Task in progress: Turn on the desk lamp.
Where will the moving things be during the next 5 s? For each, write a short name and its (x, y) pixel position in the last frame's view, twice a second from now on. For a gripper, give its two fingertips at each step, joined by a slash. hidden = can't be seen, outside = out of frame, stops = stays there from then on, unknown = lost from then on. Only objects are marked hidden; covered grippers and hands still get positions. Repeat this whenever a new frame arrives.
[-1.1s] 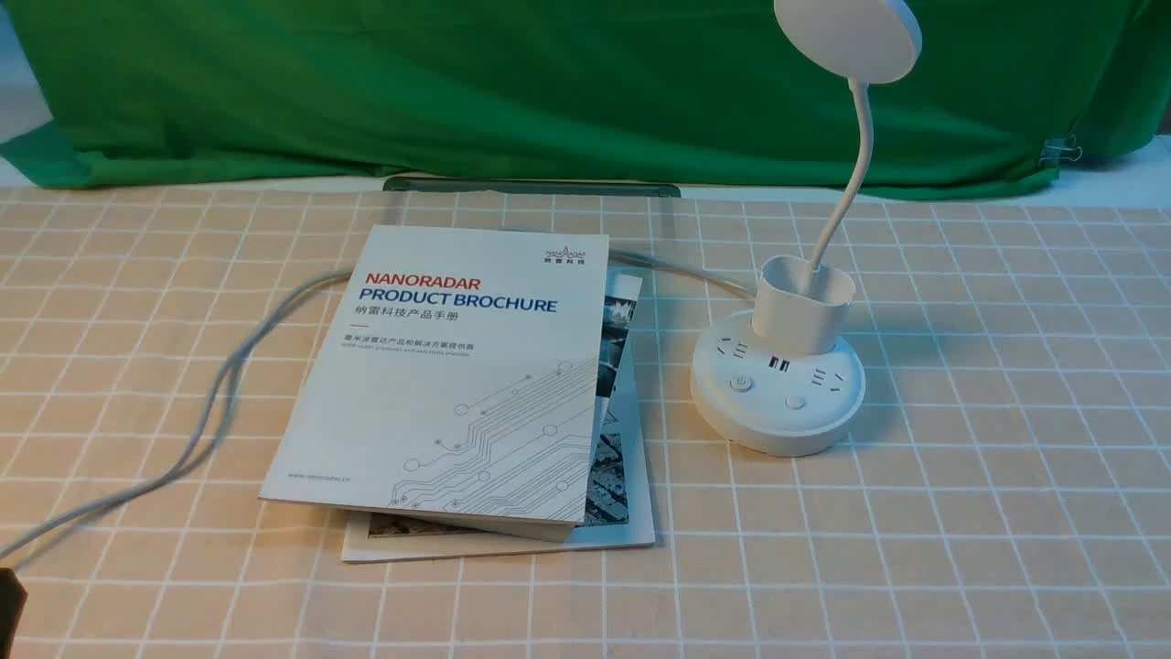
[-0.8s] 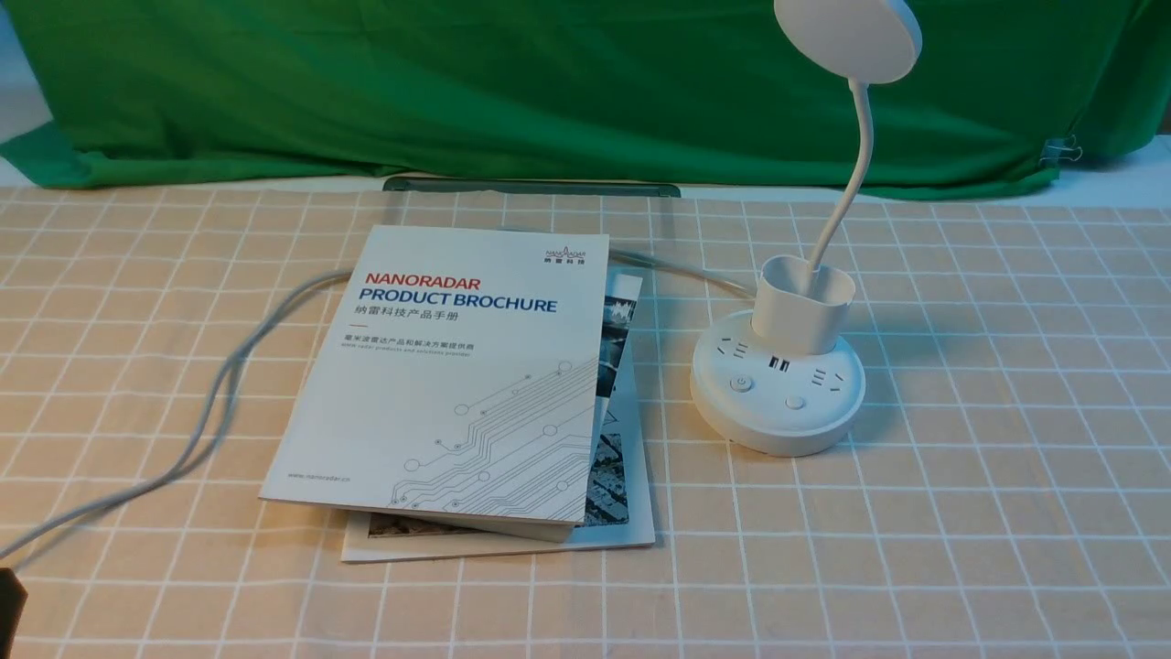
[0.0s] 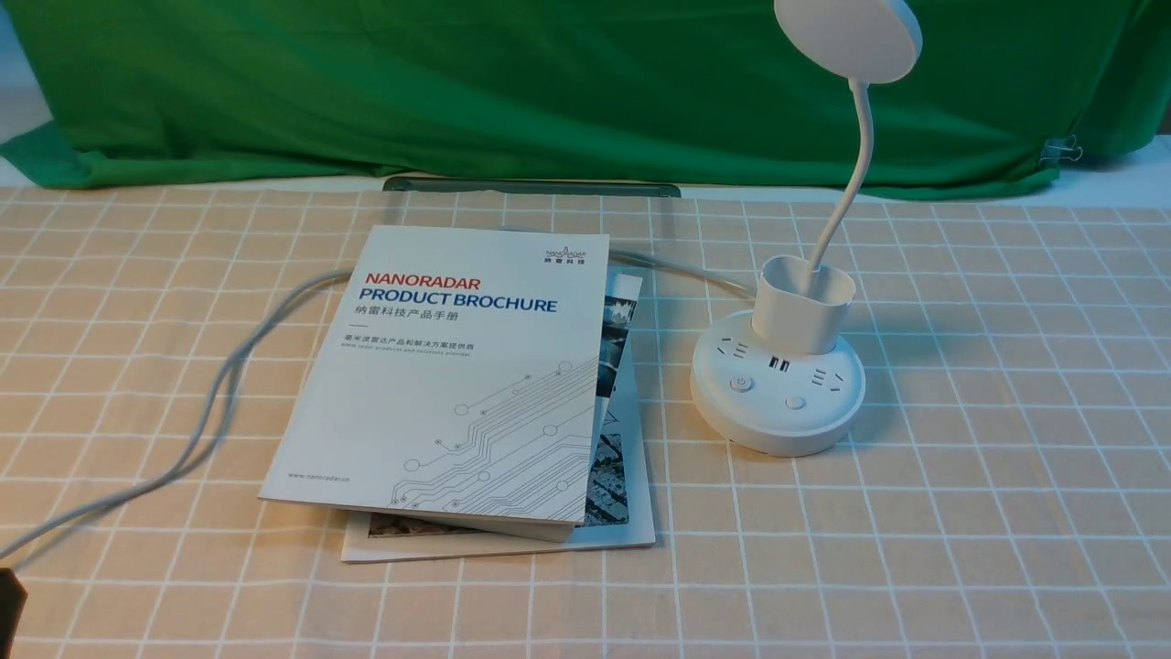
robot's right gripper: outside outside outside outside (954, 344)/(958, 341) (821, 371)/(824, 368) (796, 392)/(799, 390) (806, 391)/(809, 388) (802, 397)/(805, 394) (796, 402)/(799, 399) (884, 411)/(888, 408)

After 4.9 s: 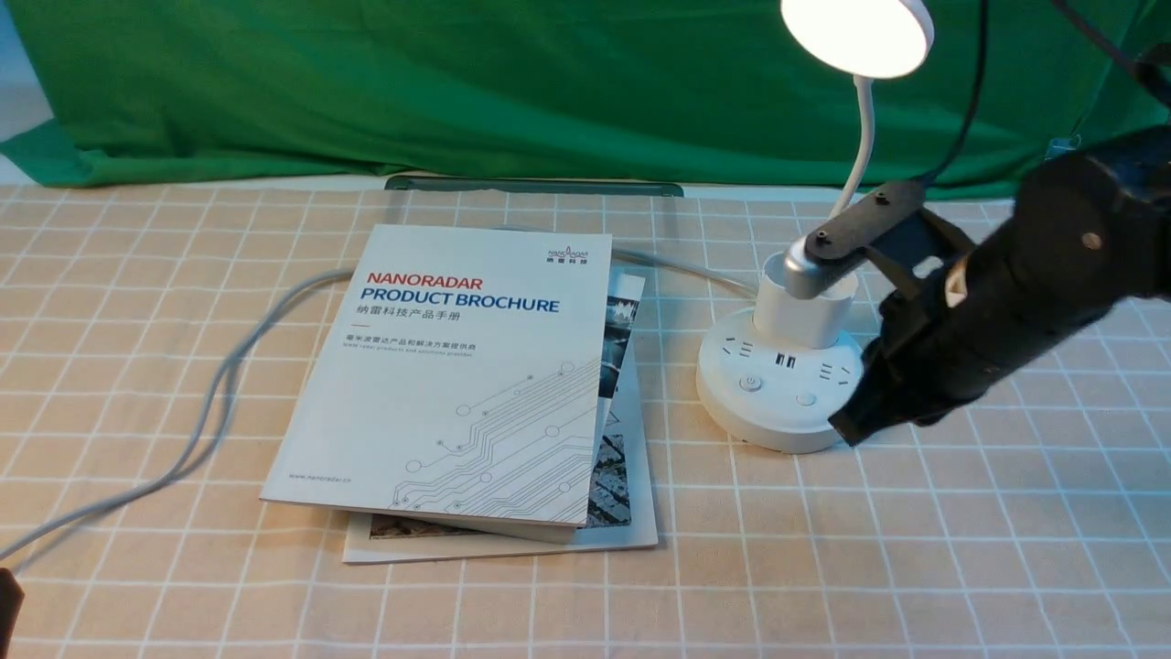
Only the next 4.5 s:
robot's right gripper: (863, 401)/(866, 398) (1103, 373)/(1111, 368) outside outside outside stops

